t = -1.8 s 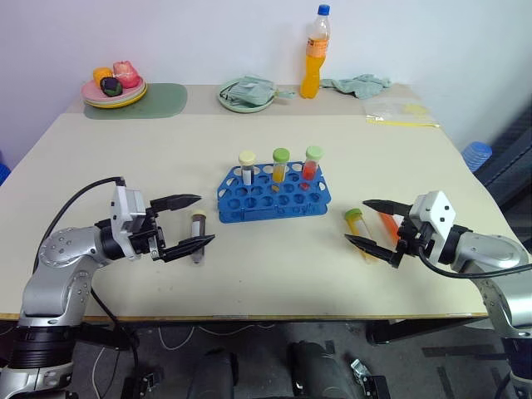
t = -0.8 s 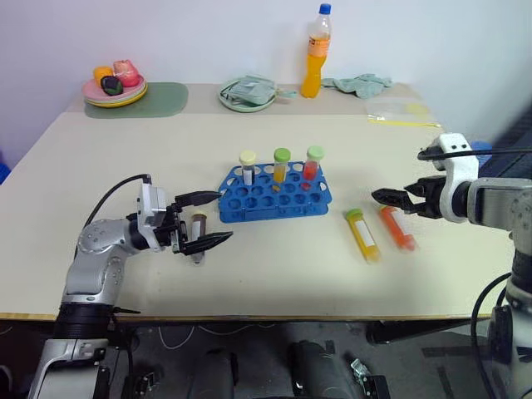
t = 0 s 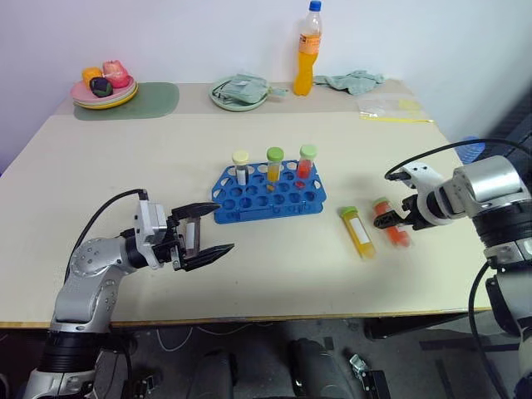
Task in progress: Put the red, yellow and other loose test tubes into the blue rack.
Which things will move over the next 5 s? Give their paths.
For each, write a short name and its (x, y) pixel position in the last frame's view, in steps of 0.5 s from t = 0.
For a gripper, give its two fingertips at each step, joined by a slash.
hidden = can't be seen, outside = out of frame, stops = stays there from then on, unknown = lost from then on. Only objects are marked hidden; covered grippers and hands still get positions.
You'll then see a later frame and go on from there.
red test tube with light green cap: (393, 223) (396, 221) (373, 163) (341, 155) (317, 171) (314, 176) (312, 177) (313, 190) stops
left gripper: (222, 205)/(234, 245) (216, 200)/(231, 240) (214, 197)/(230, 237) (212, 188)/(227, 228) (207, 184)/(223, 223) (204, 186)/(219, 224) (204, 184)/(219, 223) (205, 183)/(219, 222) (211, 187)/(227, 225) (215, 192)/(231, 230) (214, 197)/(231, 236)
right gripper: (387, 217)/(374, 224) (389, 212)/(382, 219) (375, 156)/(361, 159) (350, 147)/(332, 148) (328, 163)/(309, 166) (323, 168)/(305, 171) (321, 169)/(303, 172) (328, 161)/(296, 171) (343, 195)/(328, 200) (351, 220)/(343, 223) (351, 226)/(337, 231)

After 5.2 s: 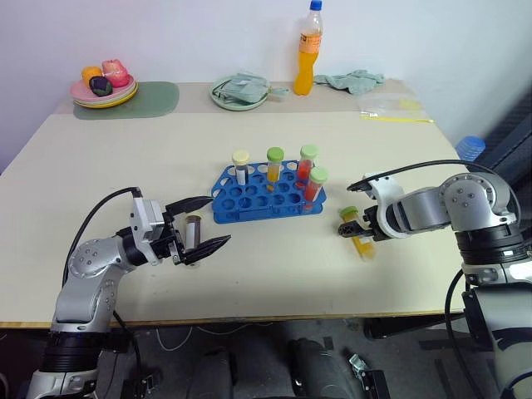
yellow test tube with green cap: (358, 233) (332, 245) (296, 210) (271, 180) (278, 175) (278, 177) (284, 186) (288, 193) stops
left gripper: (214, 198)/(231, 236) (213, 198)/(230, 236) (202, 195)/(219, 233) (190, 191)/(206, 228) (191, 184)/(207, 223) (194, 181)/(211, 220) (193, 182)/(210, 221) (191, 185)/(208, 222) (177, 193)/(199, 223) (164, 203)/(189, 219) (187, 212)/(199, 218)
right gripper: (352, 225)/(338, 231) (328, 239)/(320, 245) (299, 201)/(284, 211) (276, 171)/(259, 179) (287, 166)/(269, 171) (286, 169)/(268, 173) (297, 172)/(272, 180) (317, 186)/(289, 209) (325, 200)/(310, 239) (315, 196)/(310, 243) (300, 197)/(292, 243)

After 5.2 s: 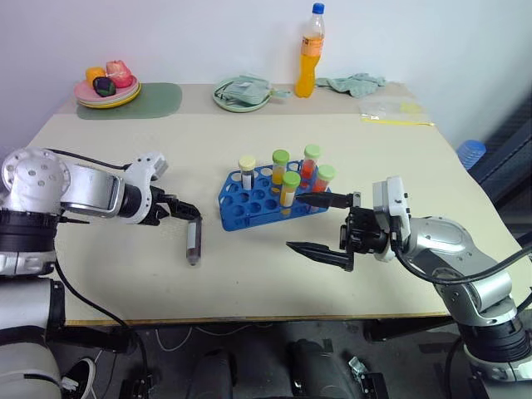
dark test tube with cream cap: (194, 238) (196, 237) (200, 236) (189, 215) (173, 190) (196, 166) (245, 169) (264, 188) (265, 189) (261, 194) (259, 198)
left gripper: (194, 214)/(202, 218) (194, 230)/(202, 236) (201, 225)/(212, 232) (190, 207)/(200, 211) (175, 188)/(183, 187) (193, 162)/(205, 164) (241, 160)/(254, 172) (259, 181)/(271, 194) (259, 183)/(274, 194) (236, 182)/(257, 202) (205, 185)/(227, 215)
right gripper: (295, 197)/(286, 243) (294, 201)/(284, 246) (294, 201)/(282, 246) (294, 200)/(282, 245) (295, 199)/(282, 243) (301, 191)/(284, 231) (314, 183)/(294, 218) (324, 180)/(302, 213) (327, 176)/(304, 209) (328, 177)/(306, 210) (334, 185)/(314, 219)

